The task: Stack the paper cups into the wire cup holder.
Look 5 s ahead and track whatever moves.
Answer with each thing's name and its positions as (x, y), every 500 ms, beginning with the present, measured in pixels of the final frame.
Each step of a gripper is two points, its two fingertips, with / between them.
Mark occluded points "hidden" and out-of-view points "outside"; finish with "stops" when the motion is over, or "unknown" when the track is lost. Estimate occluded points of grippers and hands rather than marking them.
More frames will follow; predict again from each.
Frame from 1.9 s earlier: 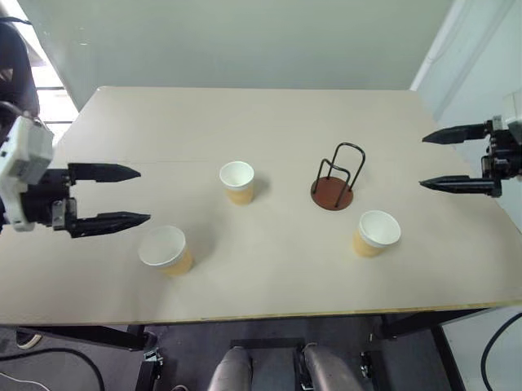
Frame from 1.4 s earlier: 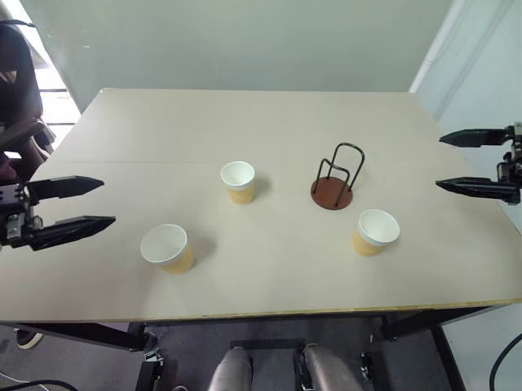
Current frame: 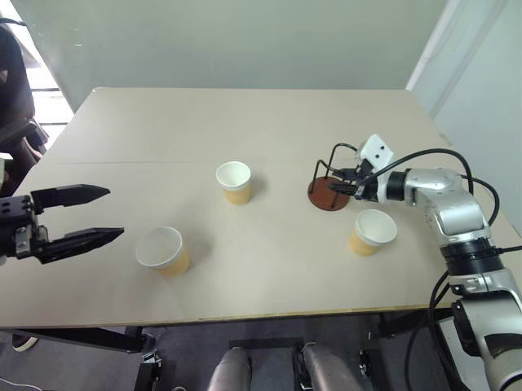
wire cup holder with brown base: (333, 180) (300, 208) (280, 248) (273, 266) (276, 261) stops
tan and white paper cup: (373, 232) (373, 232) hidden hidden (373, 232) (375, 232) (375, 232) (375, 232) (375, 232) (376, 232) (338, 171)
left gripper: (111, 191)/(125, 230) (112, 191)/(126, 229) (120, 190)/(132, 228) (124, 190)/(135, 228) (126, 189)/(138, 226) (130, 183)/(142, 221) (145, 177)/(154, 214) (150, 179)/(158, 215) (147, 180)/(156, 216) (139, 180)/(150, 218) (139, 181)/(151, 219)
right gripper: (332, 173)/(327, 187) (306, 205)/(305, 212) (287, 248)/(288, 256) (283, 268)/(283, 278) (278, 262)/(285, 278) (292, 209)/(305, 253) (367, 203)/(370, 244) (384, 212)/(383, 252) (369, 224)/(371, 261) (371, 237)/(367, 248) (353, 176)/(342, 191)

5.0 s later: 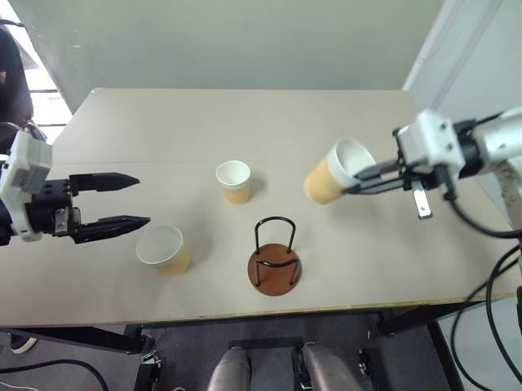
wire cup holder with brown base: (276, 261) (276, 261) (276, 261) (276, 261) (276, 261) (276, 261) (277, 261) (281, 261) (284, 261) stops
tan and white paper cup: (338, 171) (280, 210) (285, 231) (275, 254) (275, 255) (275, 256) (277, 256) (281, 256) (284, 256) stops
tan and white paper cup: (164, 250) (164, 250) (164, 250) (164, 250) (162, 250) (161, 250) (169, 231) (193, 175) (251, 195) (281, 209) (285, 220)
tan and white paper cup: (235, 182) (235, 182) (235, 182) (235, 182) (235, 182) (235, 182) (237, 182) (243, 182) (245, 182) hidden (248, 182)
left gripper: (139, 181)/(151, 219) (139, 186)/(151, 224) (130, 190)/(143, 230) (130, 191)/(143, 231) (142, 218)/(152, 253) (154, 245)/(162, 275) (167, 237)/(179, 258) (181, 178)/(206, 201) (236, 196)/(250, 223) (268, 210)/(274, 235) (274, 223)/(276, 245)
right gripper: (353, 176)/(342, 191) (298, 211)/(285, 230) (296, 234)/(288, 249) (282, 227)/(295, 270) (309, 203)/(322, 252) (336, 179)/(348, 234) (374, 170)/(383, 227) (435, 173)/(434, 221) (433, 176)/(428, 225) (441, 177)/(433, 228) (449, 181)/(439, 233)

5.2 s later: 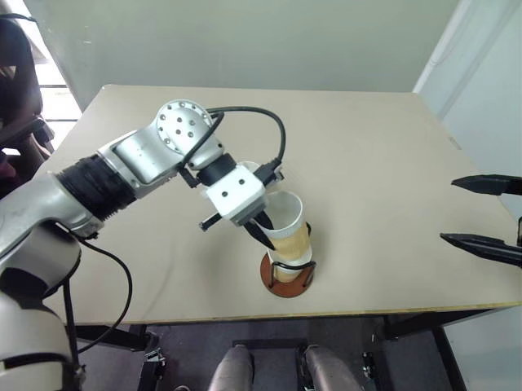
wire cup holder with brown base: (287, 261) (287, 261) (287, 261) (289, 261) (294, 262) (295, 262) (298, 263) (296, 259) (296, 259) (296, 259) (291, 260)
tan and white paper cup: (285, 225) (285, 225) (290, 249) (289, 251) (296, 253) (297, 253) (300, 253) (298, 249) stops
tan and white paper cup: (248, 182) (248, 182) (248, 183) (249, 183) (254, 183) (263, 182) (308, 185) (298, 225) (299, 230) (299, 239) (294, 245)
left gripper: (274, 229)/(275, 250) (275, 230)/(275, 248) (287, 216)/(257, 243) (259, 140)/(244, 180) (261, 170)/(252, 199) (261, 183)/(263, 197) (288, 188)/(294, 210) (285, 232)/(285, 246) (296, 223)/(282, 244) (306, 215)/(276, 246) (299, 190)/(266, 233)
right gripper: (451, 182)/(440, 235) (454, 178)/(440, 231) (453, 177)/(439, 229) (445, 175)/(432, 225) (441, 173)/(429, 221) (443, 175)/(431, 224) (452, 174)/(439, 226) (457, 178)/(441, 230) (456, 177)/(441, 229) (453, 175)/(439, 227) (436, 181)/(427, 234)

